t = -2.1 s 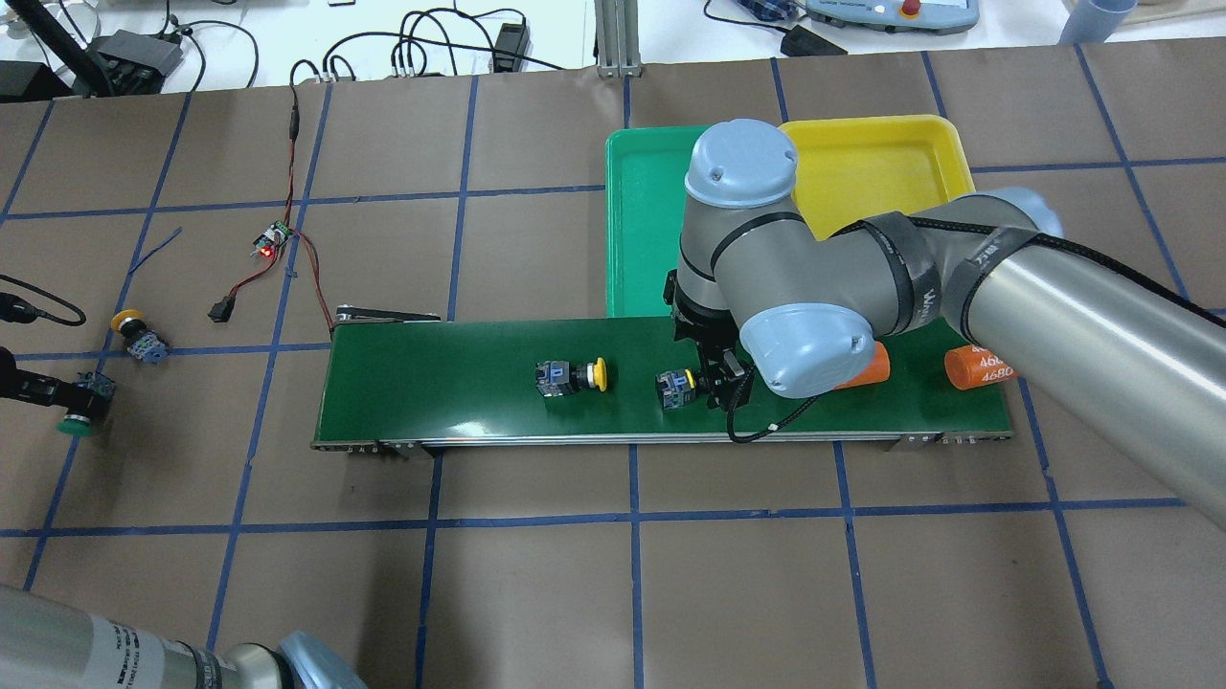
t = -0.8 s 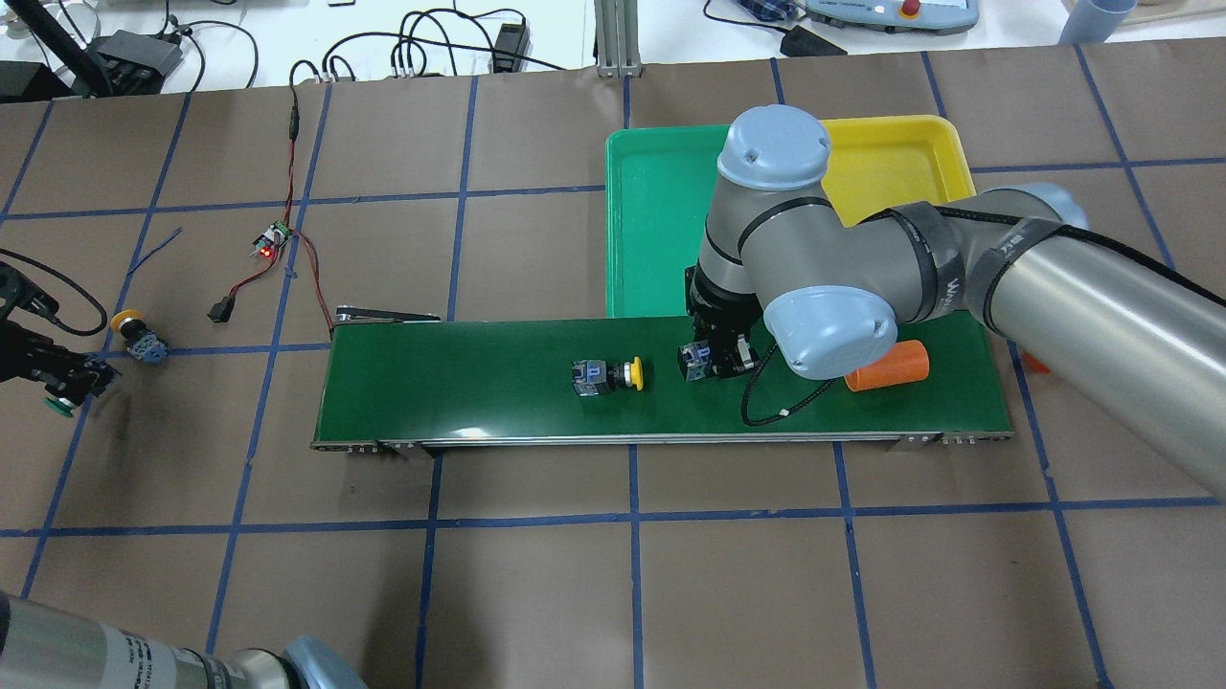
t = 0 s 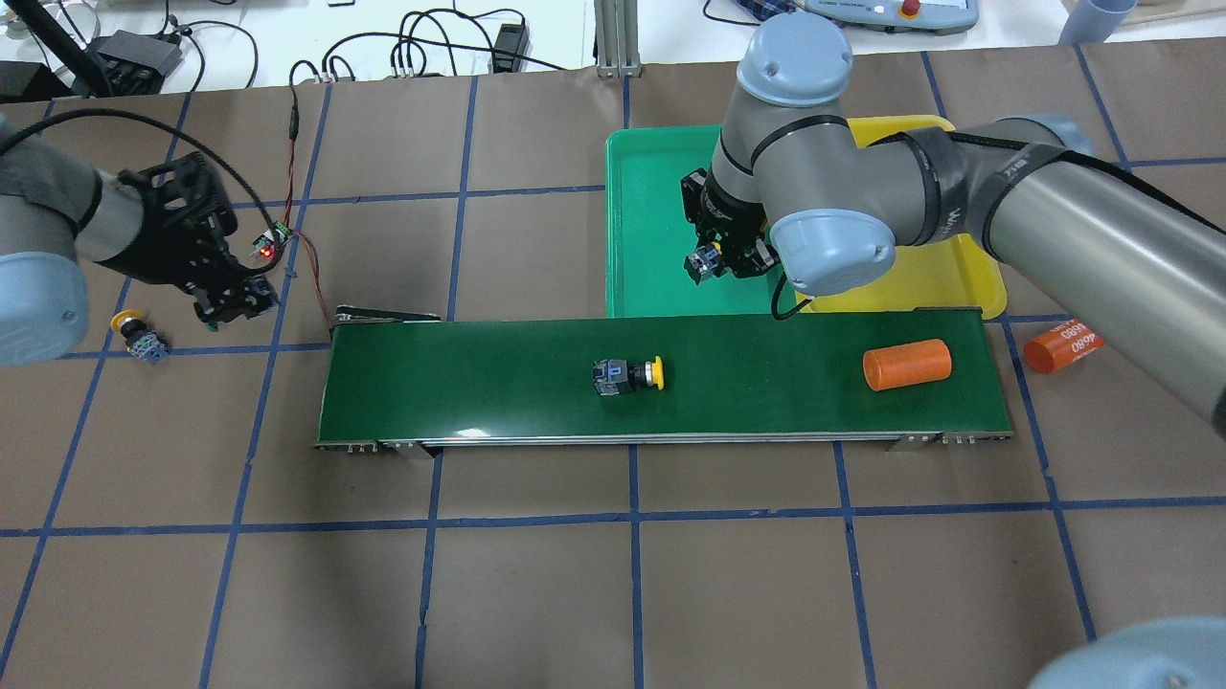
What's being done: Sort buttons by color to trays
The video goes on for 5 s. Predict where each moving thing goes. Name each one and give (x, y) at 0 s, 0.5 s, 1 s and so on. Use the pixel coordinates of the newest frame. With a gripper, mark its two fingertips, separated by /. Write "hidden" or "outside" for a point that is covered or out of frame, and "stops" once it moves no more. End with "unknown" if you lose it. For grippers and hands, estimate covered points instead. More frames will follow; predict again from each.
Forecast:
green push button: (715, 256) (713, 272) (715, 287) stops
yellow push button: (628, 375) (646, 375) (660, 375) (676, 375) (691, 374) (705, 373) (719, 373) (736, 373) (750, 373) (759, 373) (775, 371)
green push button: (232, 299) (457, 363) (493, 379) (506, 377) (520, 376) (533, 375) (546, 375) (562, 375) (576, 375) (586, 375) (602, 374)
yellow push button: (140, 337) hidden hidden hidden (140, 337) (140, 337) (140, 337) (140, 337) (140, 337) (137, 335) (184, 330)
plain orange cylinder: (906, 364) (925, 364) (940, 364) (956, 363) (972, 362) (986, 362) (999, 359) (1011, 348) (1020, 342) (1026, 349) (1033, 354)
orange cylinder with white print: (1063, 344) (1063, 344) (1063, 344) (1065, 344) (1066, 344) (1068, 344) (1074, 348) (1093, 362) (1110, 377) (1126, 394) (1145, 415)
robot's left gripper: (318, 286)/(324, 308) (476, 341)/(475, 367) (514, 344)/(510, 400) (402, 295)/(410, 360) (239, 299)/(252, 358) (174, 273)/(159, 337) (142, 298)/(103, 353) (151, 322)/(114, 369) (166, 325)/(136, 364) (154, 326)/(136, 350) (199, 308)/(185, 334)
robot's right gripper: (708, 253)/(725, 271) (707, 268)/(729, 279) (703, 245)/(761, 272) (734, 235)/(802, 277) (753, 241)/(811, 302) (761, 270)/(813, 334) (758, 294)/(803, 358) (751, 319)/(788, 381) (748, 329)/(782, 389) (750, 348)/(784, 408) (758, 368)/(785, 412)

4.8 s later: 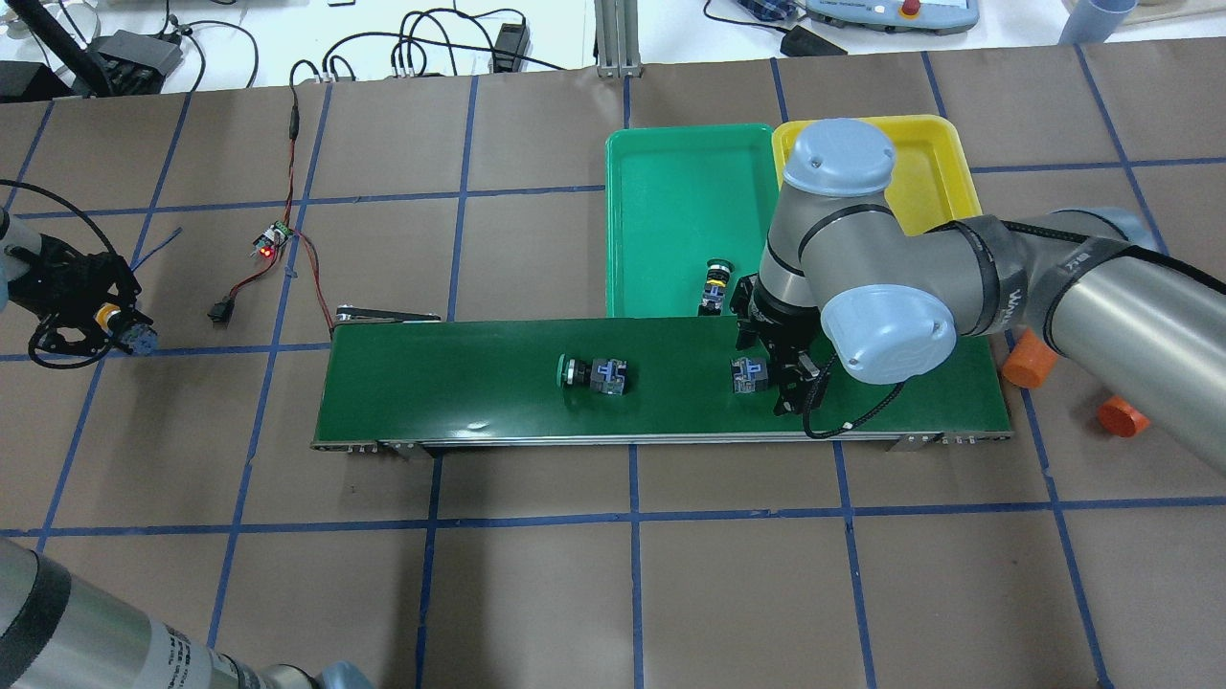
yellow push button: (766, 373) (787, 368) (842, 309) (900, 244) (924, 237) (947, 232) (948, 235) (948, 235) hidden hidden hidden
green push button: (594, 375) (613, 373) (626, 373) (638, 373) (647, 373) (657, 373) (677, 373) (688, 371) (701, 371) (715, 371) (728, 371)
yellow push button: (128, 329) (261, 331) (384, 369) (506, 411) (518, 411) (528, 411) (548, 411) (558, 410) (572, 410) (586, 410) (600, 408)
orange cylinder with white print: (1138, 408) (1155, 425) stops
robot's left gripper: (166, 313)/(151, 339) (276, 320)/(264, 348) (427, 356)/(421, 385) (519, 388)/(520, 423) (501, 325)/(510, 395) (461, 275)/(496, 345) (397, 264)/(472, 313) (328, 239)/(425, 253) (286, 236)/(387, 242) (273, 239)/(376, 239) (287, 242)/(388, 224)
robot's right gripper: (754, 360)/(786, 415) (771, 373)/(786, 393) (807, 310)/(828, 327) (883, 253)/(908, 264) (927, 240)/(953, 246) (928, 223)/(977, 233) (927, 205)/(1008, 227) (939, 214)/(1018, 269) (885, 256)/(942, 328) (857, 289)/(907, 360) (827, 315)/(867, 383)

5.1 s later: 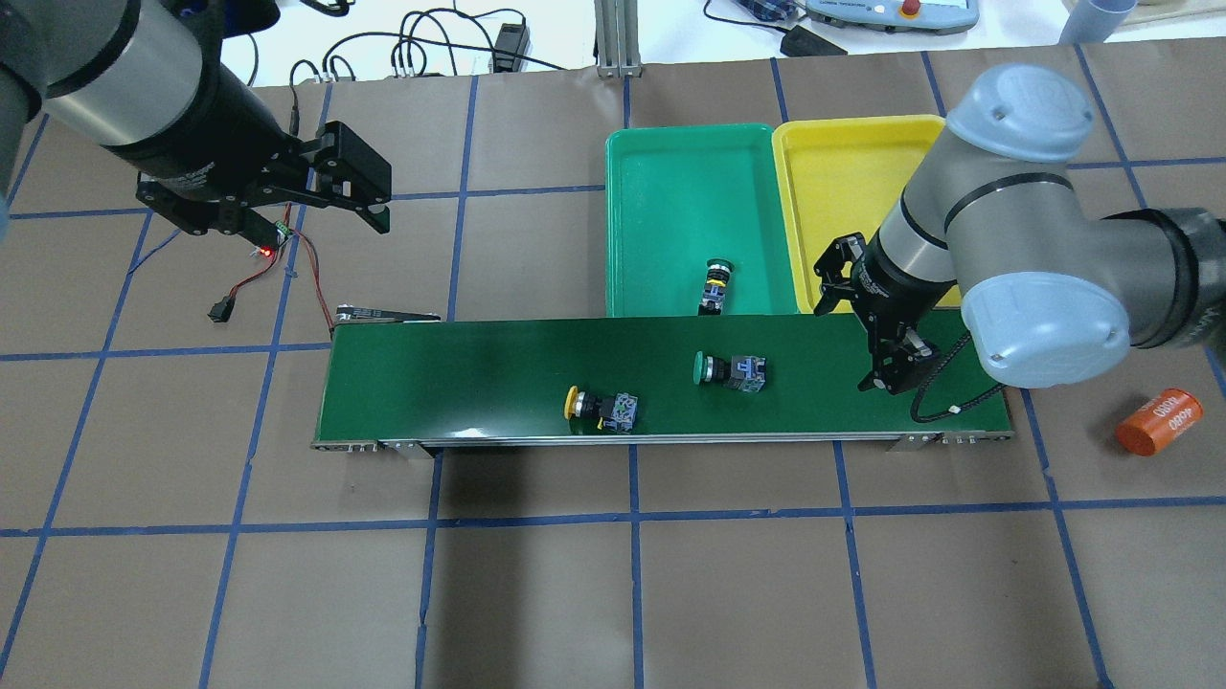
green push button: (730, 371) (742, 371) (757, 371) (766, 371) (782, 369) (794, 355) (793, 300) (777, 258) (761, 274) stops
yellow push button: (601, 408) (614, 408) (629, 408) (638, 408) (655, 408) (668, 408) (683, 408) (700, 408) (715, 408) (729, 407) (742, 406)
robot's left gripper: (288, 240)/(389, 221) (284, 209)/(385, 193) (287, 203)/(392, 205) (285, 197)/(392, 201) (281, 190)/(387, 187) (280, 195)/(387, 193) (274, 193)/(382, 190) (267, 190)/(376, 188) stops
robot's right gripper: (823, 317)/(862, 386) (796, 334)/(831, 400) (790, 333)/(824, 397) (788, 335)/(821, 397) (789, 344)/(819, 398) (802, 350)/(816, 371) (800, 267)/(817, 287) (767, 247)/(788, 260) (745, 257)/(769, 266) (732, 231)/(796, 253) (773, 250)/(846, 287)

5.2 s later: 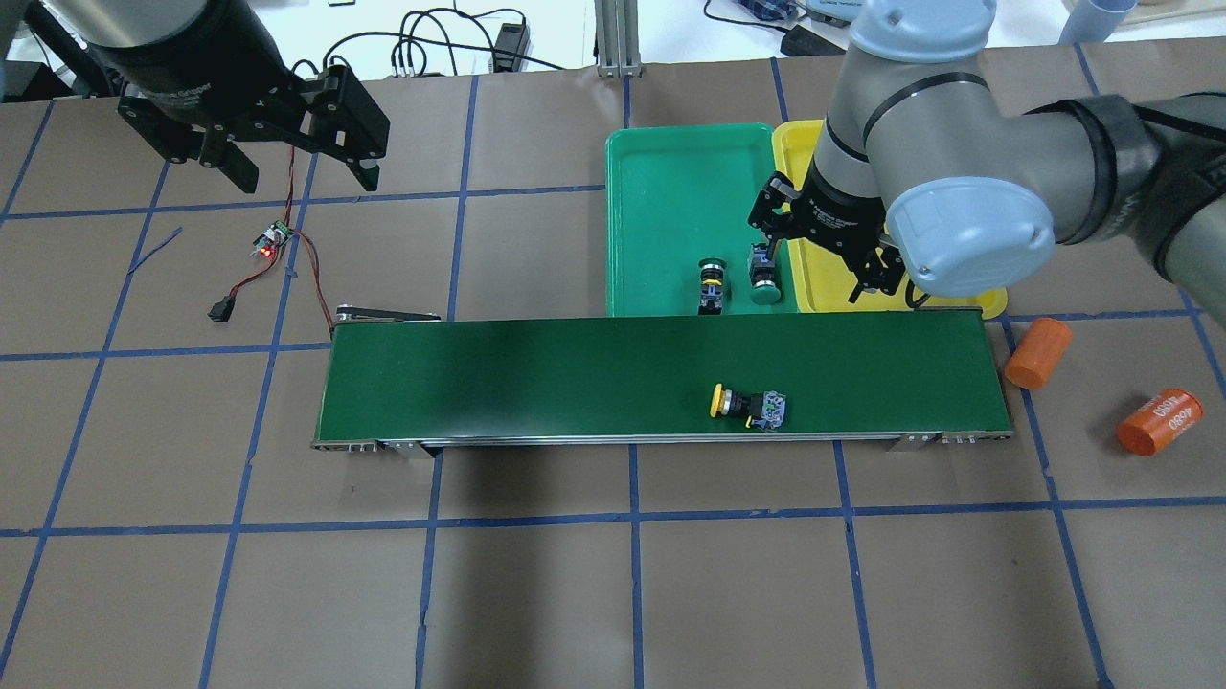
yellow push button: (747, 406) (764, 406) (781, 406) (795, 406) (809, 406) (825, 406) (841, 403) (856, 377) (873, 296) (881, 237) (881, 222)
robot's right gripper: (782, 264)/(858, 304) (789, 352)/(877, 365) (802, 386)/(882, 365) (804, 393)/(867, 353) (818, 409)/(872, 364) (829, 415)/(880, 371) (833, 421)/(881, 380) (851, 405)/(876, 383) (873, 317)/(905, 299) (862, 229)/(897, 225) (869, 214)/(903, 216)

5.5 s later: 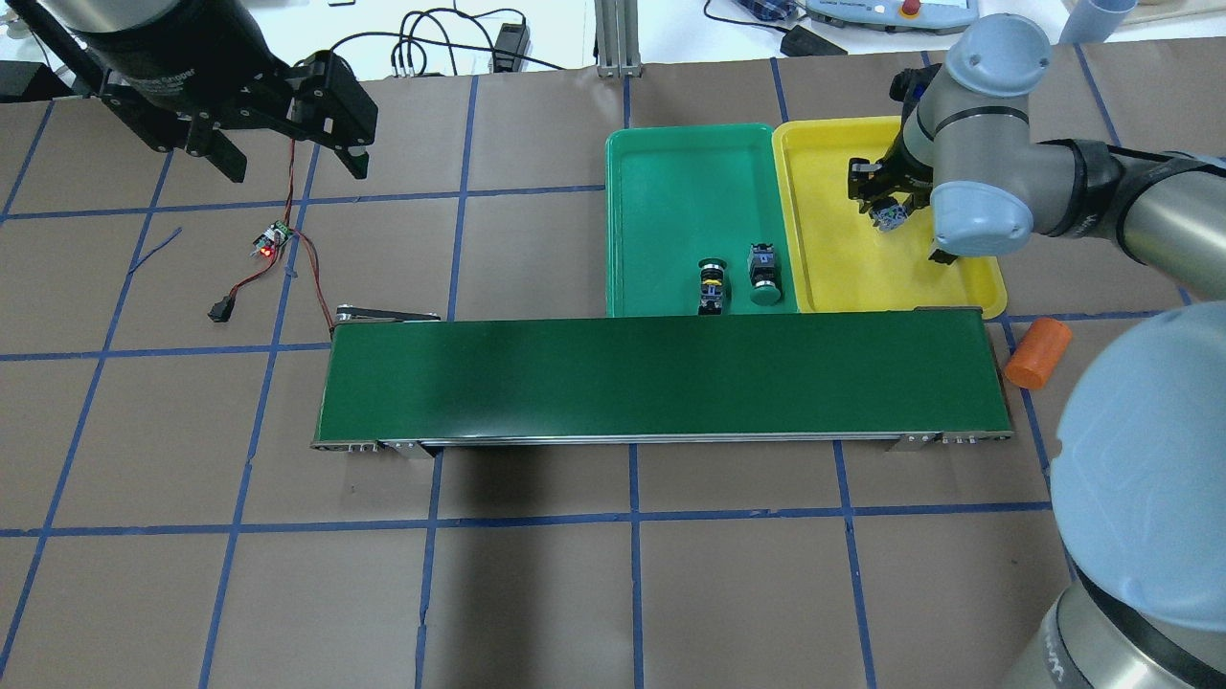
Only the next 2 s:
robot's right gripper: (867, 200)/(912, 206) (874, 186)/(948, 195) (905, 228)/(1003, 238) (895, 293)/(1004, 300) (891, 294)/(1002, 297)

